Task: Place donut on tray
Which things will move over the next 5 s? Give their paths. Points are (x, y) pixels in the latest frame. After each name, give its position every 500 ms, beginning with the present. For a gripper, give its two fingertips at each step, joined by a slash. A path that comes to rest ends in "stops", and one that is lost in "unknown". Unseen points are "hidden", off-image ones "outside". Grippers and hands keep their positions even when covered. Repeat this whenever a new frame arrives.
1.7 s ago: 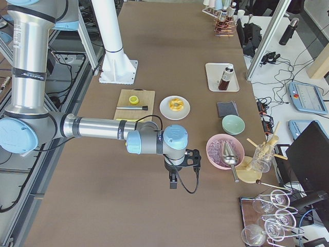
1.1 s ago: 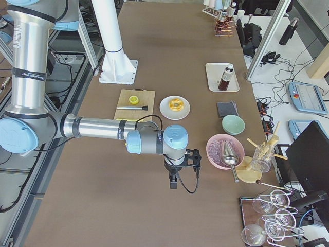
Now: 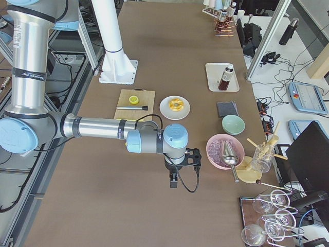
glazed yellow donut: (176, 104) (176, 104) (176, 104) hidden hidden hidden hidden (176, 104) (177, 103) (179, 97) (181, 85)
round white plate: (175, 108) (175, 108) (175, 108) (175, 108) (175, 108) (175, 108) (175, 108) (175, 108) (175, 106) (177, 100) (179, 87)
robot's left gripper: outside outside outside outside outside outside outside outside outside outside outside/(189, 1)
robot's right gripper: (173, 166)/(173, 185) (176, 161)/(177, 179) (179, 147)/(182, 165) (181, 134)/(183, 150) (180, 120)/(180, 133) (177, 114)/(176, 125) (176, 113)/(175, 120) (175, 115)/(174, 122) (174, 118)/(174, 121) (175, 113)/(175, 114) (180, 95)/(180, 95)

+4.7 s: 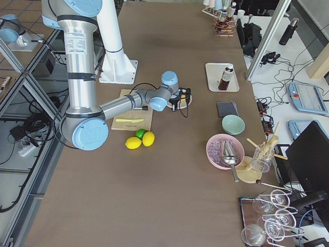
glazed yellow donut: (179, 96) (182, 80) (184, 65) (187, 50) (187, 46) (187, 43) (187, 40) (187, 40) (187, 40) (194, 43) (207, 50)
round white plate: (177, 98) (180, 82) (182, 66) (184, 51) (185, 48) (185, 44) (185, 41) (184, 41) (184, 41) (191, 45) (206, 51)
robot's left gripper: outside (191, 1)/(190, 3) (192, 13)/(193, 13) (188, 26)/(189, 26) (183, 33)/(183, 34) (182, 35)/(182, 35) (182, 36)/(182, 36) (182, 36)/(182, 36) (182, 36)/(182, 36) (185, 40)/(185, 40) (196, 48)/(197, 48)
robot's right gripper: (176, 109)/(176, 110) (181, 87)/(181, 88) (179, 65)/(179, 66) (178, 52)/(178, 52) (179, 49)/(179, 50) (178, 49)/(178, 49) (178, 47)/(178, 48) (178, 47)/(178, 47) (181, 45)/(179, 49) (182, 42)/(177, 51) (191, 56)/(189, 66)

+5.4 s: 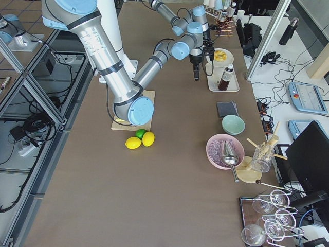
glazed yellow donut: (220, 56) (223, 61) (221, 65) (219, 68) stops
round white plate: (220, 58) (224, 63) (223, 68) (221, 71) stops
robot's left gripper: (209, 55)/(209, 55) (214, 61)/(214, 61) (213, 65)/(214, 65) (201, 53)/(207, 55) (195, 30)/(197, 34) (193, 5)/(192, 10) outside/(186, 1) outside outside stops
robot's right gripper: (197, 71)/(197, 80) (199, 89)/(201, 99) (198, 102)/(201, 113) (202, 112)/(206, 124) (206, 136)/(212, 150) (198, 160)/(205, 178) (191, 169)/(195, 189) (186, 173)/(189, 192) stops

